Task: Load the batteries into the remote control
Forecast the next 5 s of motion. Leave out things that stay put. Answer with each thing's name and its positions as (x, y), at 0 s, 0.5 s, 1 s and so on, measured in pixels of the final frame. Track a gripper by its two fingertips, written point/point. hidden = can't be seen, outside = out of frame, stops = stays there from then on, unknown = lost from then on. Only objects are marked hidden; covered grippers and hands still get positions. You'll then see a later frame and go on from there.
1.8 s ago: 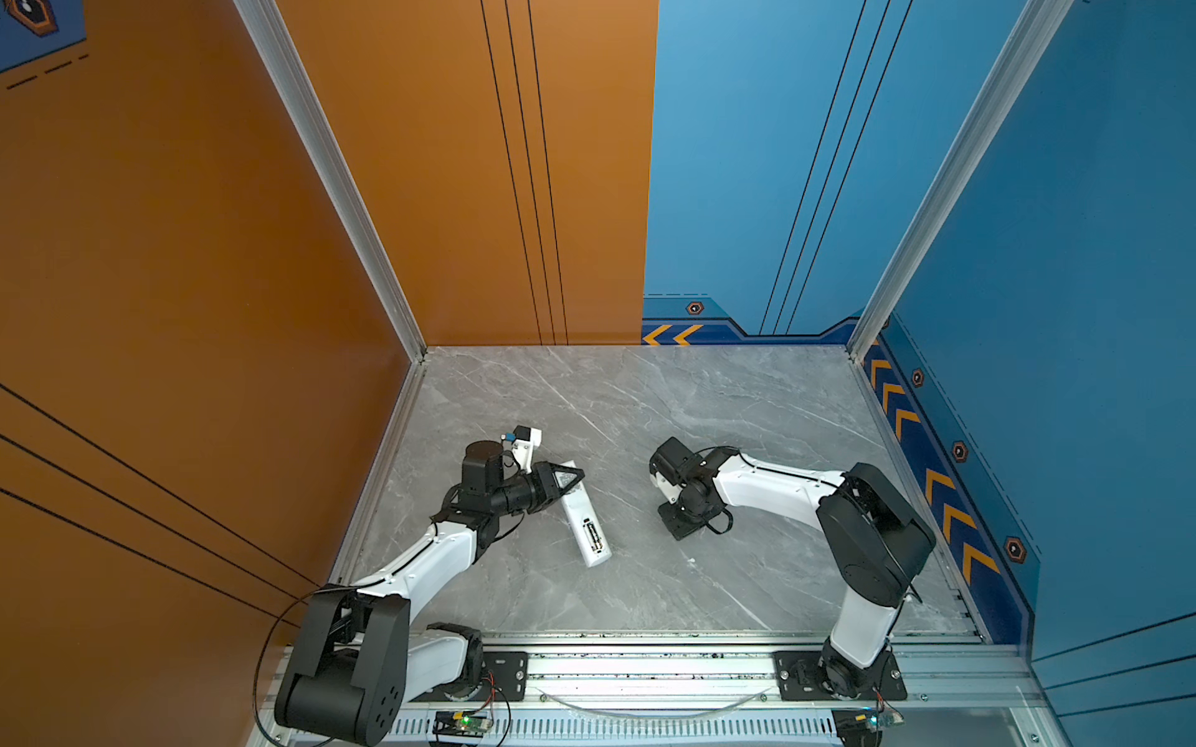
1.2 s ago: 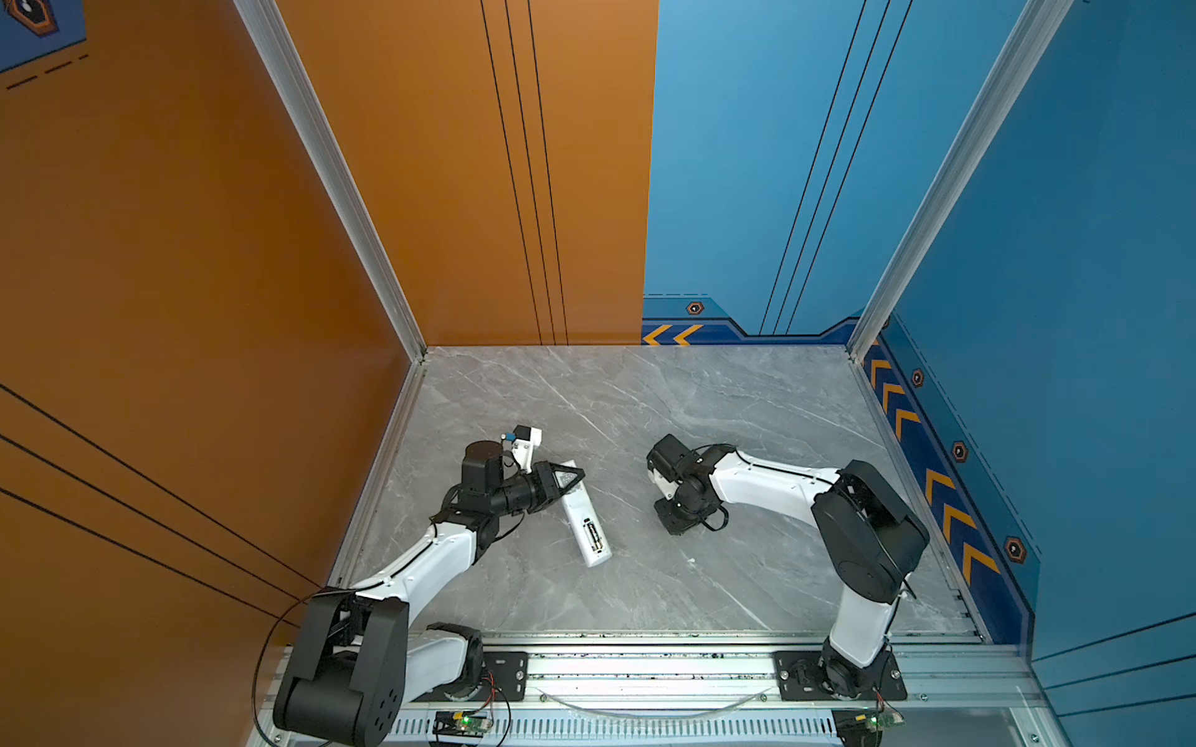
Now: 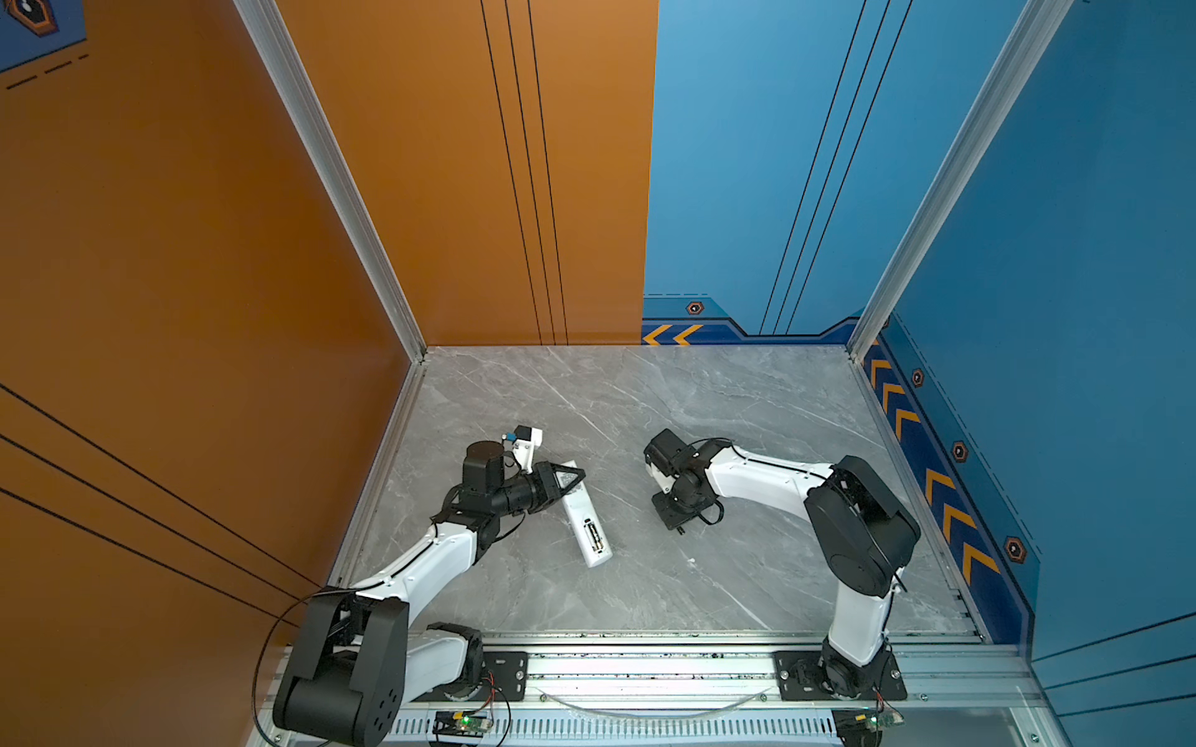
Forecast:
white remote control: (583, 514) (585, 512) (588, 508) (590, 501) (591, 494) (593, 490) (594, 486) stops
robot's left gripper: (580, 477)/(584, 474) (583, 479)/(587, 476) (584, 474)/(588, 472) (584, 463)/(588, 461) (585, 458)/(588, 456) (586, 449)/(589, 447) stops
robot's right gripper: (671, 518)/(674, 516) (672, 519)/(674, 518) (671, 510)/(673, 509) (648, 491)/(650, 489) (623, 494)/(625, 492) (606, 492)/(608, 491) stops

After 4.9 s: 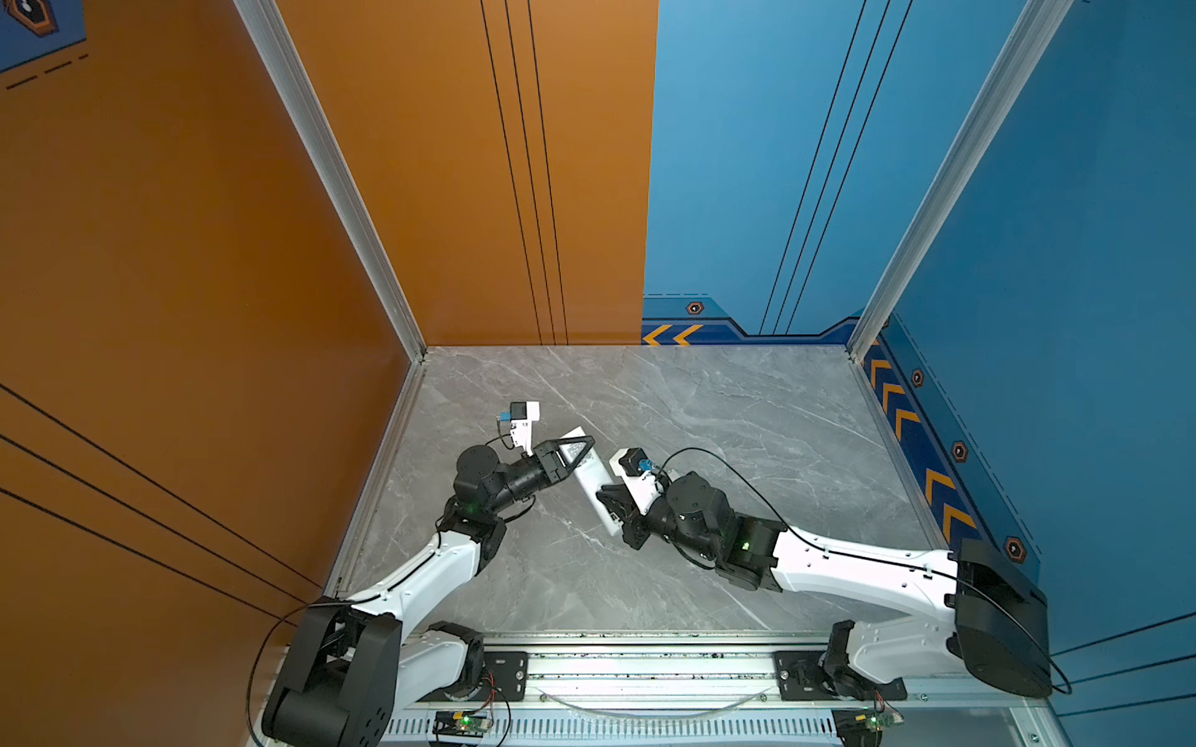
white remote control: (596, 480) (596, 480) (596, 480) (596, 480) (596, 482) (598, 484) (595, 492) (595, 504) (597, 510) stops
small black battery: hidden hidden hidden hidden (608, 503) (609, 507) (608, 516) (606, 531) (607, 536) hidden hidden
robot's left gripper: (591, 442)/(593, 440) (591, 442)/(593, 441) (591, 441)/(593, 440) (591, 441)/(593, 440) (592, 443)/(594, 442) (592, 445)/(595, 444) (592, 452)/(594, 450) (593, 466)/(595, 463) (597, 470)/(599, 469) stops
robot's right gripper: (600, 493)/(602, 491) (600, 495)/(603, 492) (597, 501)/(605, 493) (596, 506)/(608, 491) (600, 509)/(613, 492) (605, 517)/(624, 490) (621, 533)/(633, 495) (623, 533)/(626, 509) (613, 530)/(614, 512) (608, 538)/(608, 521) (605, 538)/(605, 523)

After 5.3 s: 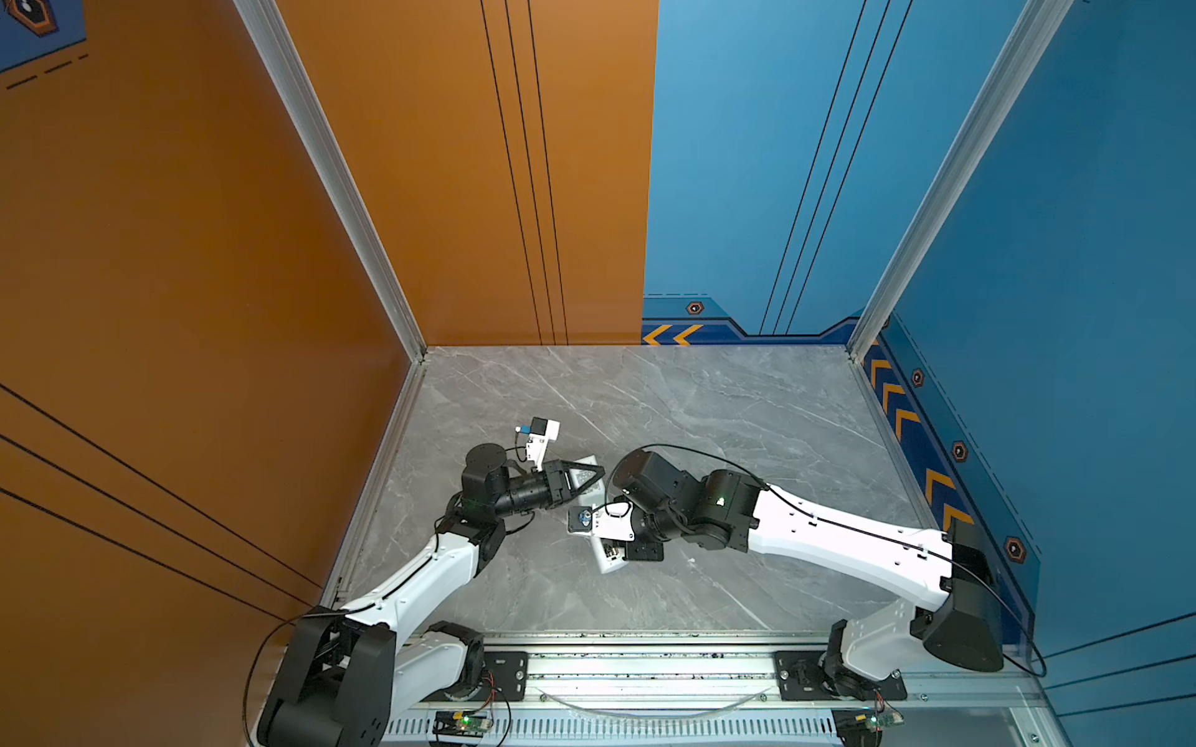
small black battery: hidden hidden hidden hidden hidden (607, 542) (602, 537) (596, 529) stops
robot's left gripper: (601, 474)/(603, 472) (601, 474)/(603, 472) (601, 476)/(604, 475) (601, 477)/(604, 476) (601, 477)/(603, 475) (599, 475)/(601, 473) (590, 472)/(593, 470) (581, 467)/(584, 465) stops
robot's right gripper: (606, 540)/(605, 526) (606, 540)/(605, 529) (605, 542)/(604, 532) (604, 543)/(603, 534) (603, 541)/(602, 533) (607, 540)/(607, 519) (620, 507)/(626, 484) (637, 482)/(649, 460) (645, 480)/(669, 450) (664, 472)/(697, 450) (669, 467)/(705, 450)

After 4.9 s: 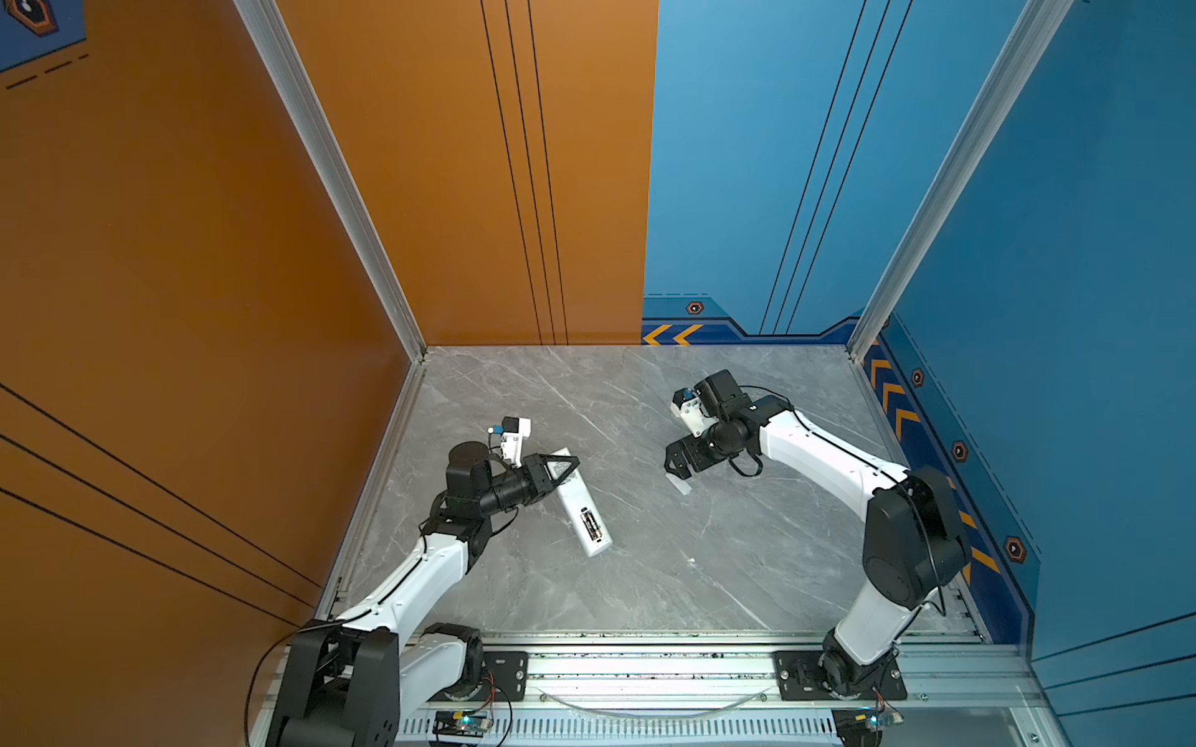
robot's right gripper: (669, 467)/(705, 449) (665, 470)/(698, 452) (661, 476)/(688, 459) (663, 479)/(683, 465) (665, 479)/(678, 469) (666, 478)/(675, 471) (666, 477)/(675, 471) (666, 477)/(676, 468) (666, 476)/(675, 470) (667, 476)/(674, 470) (654, 474)/(661, 469)

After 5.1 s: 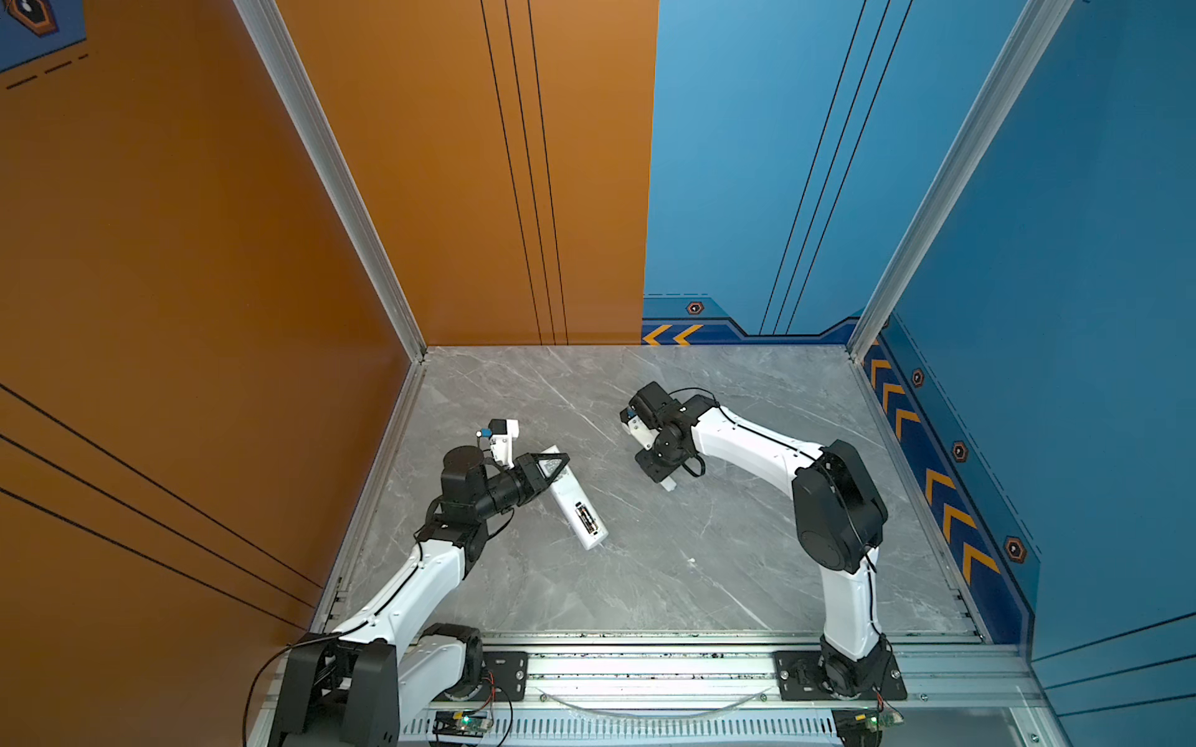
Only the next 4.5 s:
robot's right gripper: (651, 471)/(658, 465) (638, 474)/(645, 468) (625, 472)/(633, 467) (606, 477)/(615, 472) (593, 478)/(601, 473) (586, 478)/(595, 473) (582, 483)/(590, 478) (579, 489)/(588, 484) stops

